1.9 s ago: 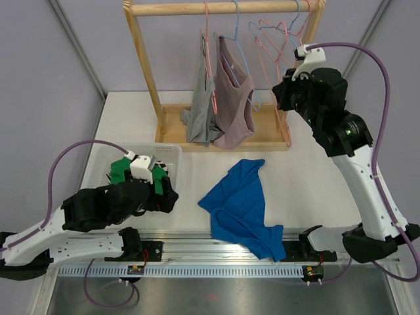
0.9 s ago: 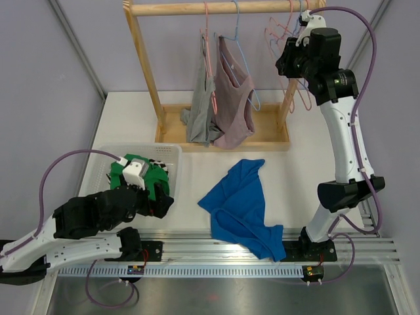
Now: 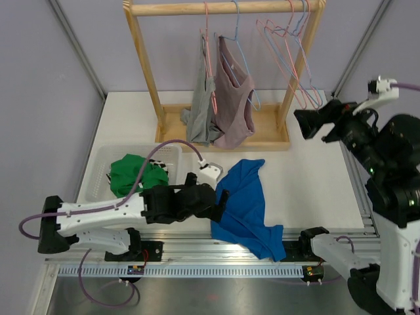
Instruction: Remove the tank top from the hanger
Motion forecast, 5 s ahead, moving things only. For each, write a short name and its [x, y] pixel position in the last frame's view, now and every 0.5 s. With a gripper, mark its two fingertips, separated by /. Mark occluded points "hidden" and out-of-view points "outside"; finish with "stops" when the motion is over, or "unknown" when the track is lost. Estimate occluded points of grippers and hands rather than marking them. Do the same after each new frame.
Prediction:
blue tank top: [241, 210] [242, 210] [245, 210] [224, 207] [172, 181] [147, 173] stops
robot's left gripper: [202, 195]/[224, 207] [227, 208]/[247, 222] [245, 219]/[246, 220] [216, 197]/[216, 197] [157, 167]/[157, 167] [124, 160]/[124, 160] [128, 173]/[142, 168] [117, 164]/[141, 155] [116, 169]/[140, 163] [122, 168]/[146, 164] [129, 169]/[153, 167]
robot's right gripper: [296, 110]/[323, 107] [292, 174]/[314, 164] [295, 201]/[314, 184] [297, 206]/[316, 187] [301, 208]/[321, 188] [297, 203]/[316, 183] [285, 186]/[302, 171] [274, 142]/[292, 135] [266, 89]/[285, 88] [245, 68]/[260, 64] [247, 61]/[251, 60]

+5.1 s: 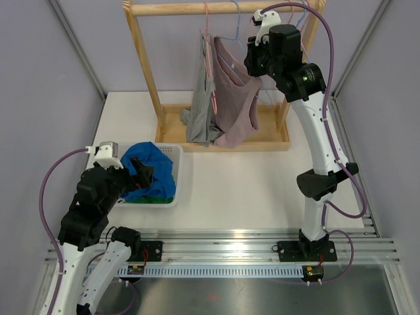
mauve tank top: [236, 99] [235, 98] [245, 91] [259, 137] [274, 187] [277, 203] [261, 202] [252, 210] [249, 219] [242, 221] [241, 221]
blue wire hanger: [242, 62] [240, 60] [257, 56] [270, 118] [288, 175] [294, 192] [282, 207] [271, 195] [282, 143] [292, 119] [281, 100]
robot's left gripper: [130, 169]/[153, 167] [131, 169]/[154, 167] [131, 168]/[154, 166] [157, 143]/[178, 145] [229, 152]/[252, 168] [248, 153]/[251, 155] [208, 143]/[208, 143] [193, 154]/[193, 154] [211, 199]/[211, 199] [174, 185]/[199, 190] [142, 165]/[169, 168]
robot's right gripper: [246, 62]/[250, 61] [246, 59]/[246, 59] [265, 57]/[265, 57] [283, 131]/[283, 131] [299, 189]/[299, 189] [305, 202]/[305, 202] [292, 216]/[292, 216] [295, 221]/[295, 221] [285, 160]/[285, 160] [310, 140]/[310, 140] [287, 113]/[287, 113]

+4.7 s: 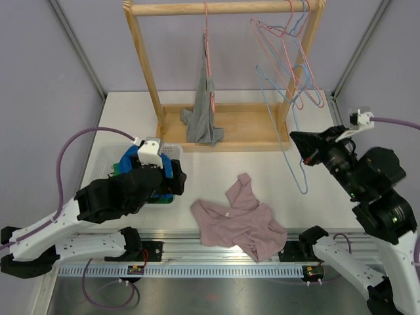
mauve tank top: [241, 221] [241, 221] [241, 221] [241, 221] [241, 221] [242, 222] [242, 224] [215, 200] [180, 188] [148, 184] [123, 181]
pink wire hanger: [280, 58] [281, 58] [283, 56] [280, 56] [276, 56] [272, 55] [274, 57] stops
blue wire hanger: [287, 121] [275, 81] [274, 56] [271, 55] [266, 57] stops
robot's left gripper: [159, 171]/[185, 175] [138, 166]/[166, 171] [146, 169]/[173, 175] [169, 172]/[194, 180] [203, 184]/[225, 194] [231, 200]/[251, 212] [248, 217]/[249, 218] [214, 186]/[215, 186] [132, 144]/[133, 144] [117, 157]/[118, 157] [109, 169]/[131, 159]
robot's right gripper: [293, 132]/[293, 132] [281, 83]/[281, 83] [280, 53]/[280, 53] [265, 67]/[280, 70] [278, 120]/[298, 116] [297, 178]/[317, 170] [301, 193]/[321, 183] [301, 199]/[320, 187] [300, 198]/[319, 186] [292, 191]/[309, 177] [276, 138]/[290, 126]

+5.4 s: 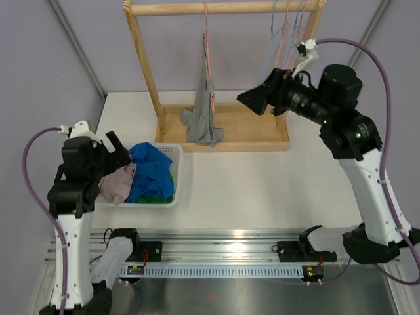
grey tank top: [202, 105] [203, 104] [204, 103] [204, 102] [205, 101] [209, 98] [219, 125] [235, 160] [243, 172] [239, 171] [230, 169]
pink wire hanger: [209, 62] [210, 62] [212, 61] [213, 60] [214, 57] [221, 56] [237, 101] [270, 169] [283, 190] [285, 200] [287, 214]
robot's left gripper: [102, 162]/[127, 151] [123, 173]/[145, 169] [123, 175]/[146, 171] [124, 174]/[146, 170] [124, 174]/[147, 170] [125, 174]/[147, 170] [136, 157]/[156, 154] [189, 153]/[210, 162] [228, 166]/[247, 179] [227, 161]/[227, 161] [188, 145]/[188, 145]
robot's right gripper: [241, 96]/[257, 93] [208, 66]/[230, 62] [211, 62]/[224, 59] [213, 57]/[217, 56] [214, 56]/[214, 56] [224, 45]/[224, 45] [242, 96]/[242, 96] [277, 170]/[277, 170] [285, 189]/[285, 189] [290, 197]/[290, 197] [301, 218]/[301, 218]

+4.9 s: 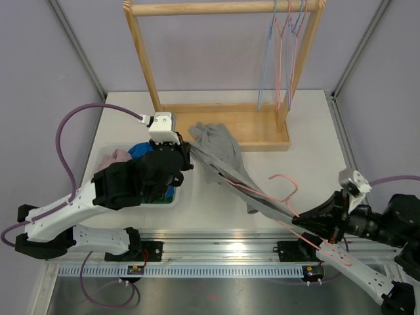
grey tank top: [230, 169] [233, 171] [234, 177] [236, 185] [238, 189] stops
pink wire hanger: [287, 215] [284, 208] [276, 182] [278, 121] [268, 111] [255, 67] [258, 55] [254, 56] stops
robot's left gripper: [188, 143]/[188, 143] [203, 169]/[203, 169] [217, 207]/[217, 207] [210, 215]/[210, 215] [194, 207]/[212, 213] [178, 199]/[202, 206] [172, 201]/[196, 209] [174, 199]/[198, 207] [203, 187]/[228, 196] [228, 191]/[249, 200] [244, 200]/[244, 200]
robot's right gripper: [293, 217]/[293, 217] [299, 216]/[299, 216] [287, 195]/[287, 195] [284, 143]/[284, 143] [270, 118]/[270, 118] [257, 68]/[257, 68] [258, 52]/[258, 52] [243, 58]/[269, 61] [285, 113]/[312, 110] [296, 179]/[317, 171] [300, 198]/[318, 187]

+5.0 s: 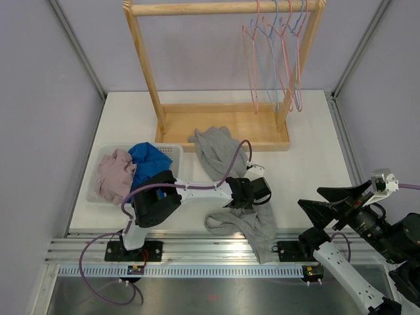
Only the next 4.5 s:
grey tank top: [237, 190] [226, 181] [199, 152] [150, 161] [148, 171] stops
robot's left gripper: [244, 200]/[244, 200] [230, 173]/[230, 173] [188, 118]/[188, 118] [118, 116]/[118, 116] [108, 161]/[108, 161] [120, 169]/[134, 165] [87, 154]/[114, 141] [80, 190]/[110, 182] [88, 197]/[117, 192] [95, 195]/[123, 192]
robot's right gripper: [300, 199]/[318, 187] [304, 202]/[321, 190] [305, 204]/[322, 192] [300, 201]/[317, 189] [298, 200]/[315, 189] [288, 198]/[304, 188] [295, 181]/[318, 177] [321, 178]/[351, 178] [327, 185]/[357, 186] [322, 184]/[352, 184]

